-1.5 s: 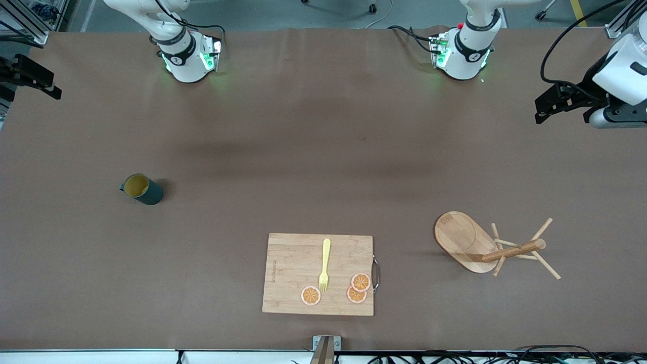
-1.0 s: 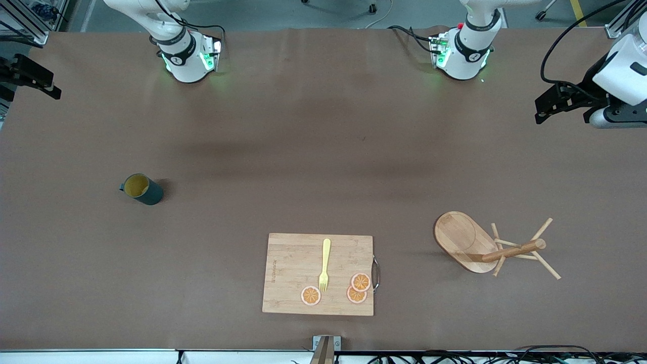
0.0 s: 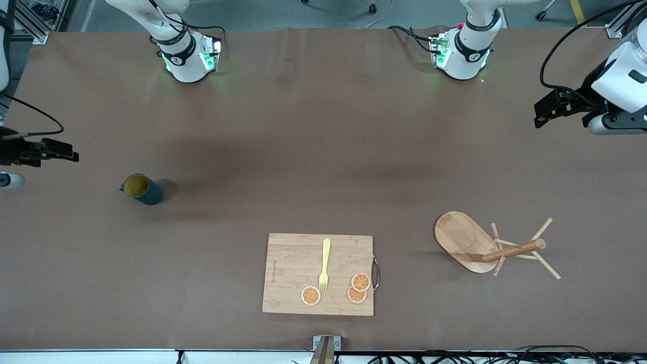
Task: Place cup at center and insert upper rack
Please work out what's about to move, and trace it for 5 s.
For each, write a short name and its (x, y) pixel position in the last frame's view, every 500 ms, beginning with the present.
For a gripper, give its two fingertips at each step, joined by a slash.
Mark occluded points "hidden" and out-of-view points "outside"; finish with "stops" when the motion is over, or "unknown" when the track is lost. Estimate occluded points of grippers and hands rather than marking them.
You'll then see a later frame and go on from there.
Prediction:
dark teal cup: (143, 189) (143, 189) (143, 189) (143, 189) (143, 189) (147, 188) (150, 179) (202, 167) (261, 156) (311, 147) (331, 150)
robot's left gripper: (538, 125)/(582, 124) (537, 125)/(581, 124) (535, 126)/(578, 125) (535, 126)/(578, 125) (535, 126)/(579, 125) (535, 125)/(579, 124) (536, 125)/(579, 124) (536, 125)/(580, 124) (537, 129)/(581, 128) (540, 132)/(583, 130) (549, 133)/(592, 130)
robot's right gripper: (40, 162)/(76, 157) (78, 186)/(109, 174) (101, 200)/(126, 182) (115, 208)/(137, 188) (119, 204)/(138, 186) (130, 197)/(133, 193) (133, 186)/(134, 185) (182, 169)/(183, 168) (256, 148)/(257, 148) (297, 144)/(298, 144) (319, 149)/(320, 149)

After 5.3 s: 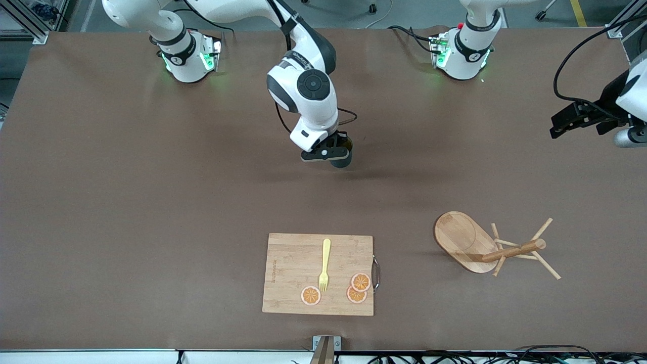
robot's left gripper: (553, 135)/(596, 131) (555, 146)/(596, 140) (550, 150)/(591, 145) (486, 151)/(520, 143) (440, 143)/(472, 130) (397, 135)/(424, 119) (367, 128)/(390, 108) (333, 130)/(351, 111) (325, 132)/(341, 116) (327, 140)/(341, 125) (328, 144)/(342, 131)
robot's right gripper: (327, 150)/(328, 150) (332, 147)/(333, 147) (338, 149)/(339, 149) (337, 150)/(338, 150) (327, 153)/(346, 150) (286, 159)/(316, 151) (184, 173)/(218, 166) (80, 168)/(117, 161) (25, 162)/(66, 155) (18, 162)/(61, 155) (23, 159)/(65, 151)

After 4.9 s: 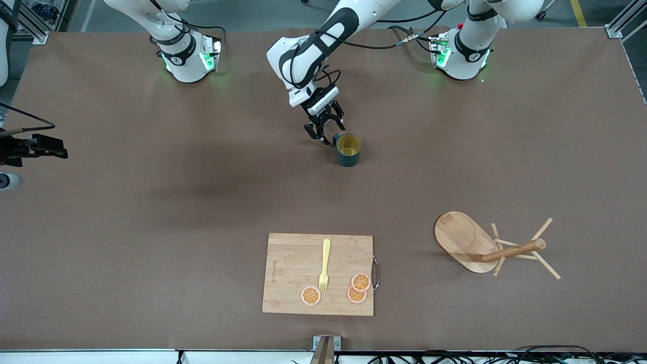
dark teal cup: (348, 150) (348, 150) (348, 150) (348, 150) (349, 150) (350, 150) (350, 152) (352, 154) (355, 155) (375, 166) (403, 182)
robot's left gripper: (328, 143)/(342, 130) (329, 144)/(342, 133) (330, 144)/(341, 135) (331, 144)/(341, 136) (333, 145)/(342, 137) (336, 144)/(341, 140) (337, 146)/(341, 142) (337, 149)/(340, 145) (334, 145)/(338, 140) (349, 155)/(352, 149) (381, 172)/(383, 165)
robot's right gripper: (21, 162)/(64, 154) (13, 149)/(56, 142) (4, 124)/(49, 120) (5, 112)/(48, 108) (13, 111)/(56, 107) (19, 99)/(62, 94) (28, 85)/(72, 81) (18, 83)/(62, 80) stops

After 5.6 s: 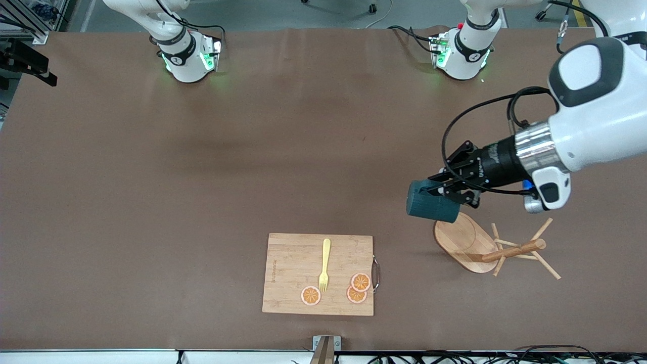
dark teal cup: (434, 200) (457, 223) (472, 236) (480, 241) (488, 242) (493, 243) stops
robot's left gripper: (429, 191)/(430, 182) (465, 216)/(464, 207) (491, 231)/(488, 222) (485, 234)/(483, 226) (501, 234)/(499, 226) (507, 237)/(505, 229) (507, 238)/(505, 230) (506, 238)/(504, 231) (506, 242)/(503, 227) (515, 248)/(509, 217) (490, 219)/(501, 193)

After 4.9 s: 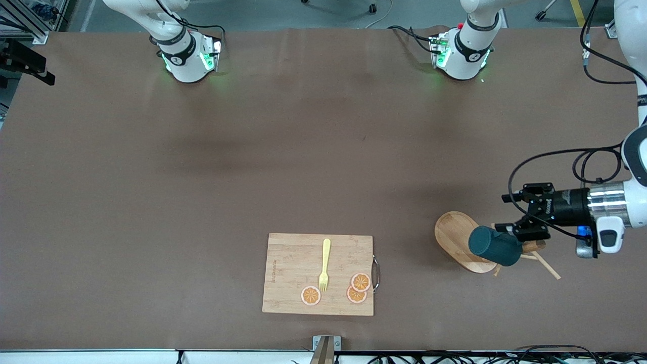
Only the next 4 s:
robot's left gripper: (498, 229)/(503, 201) (480, 198)/(505, 179) (506, 174)/(548, 167) (528, 134)/(575, 130) (545, 120)/(589, 117) (542, 111)/(586, 109) (541, 105)/(586, 105) (543, 98)/(589, 98) (546, 98)/(592, 97)

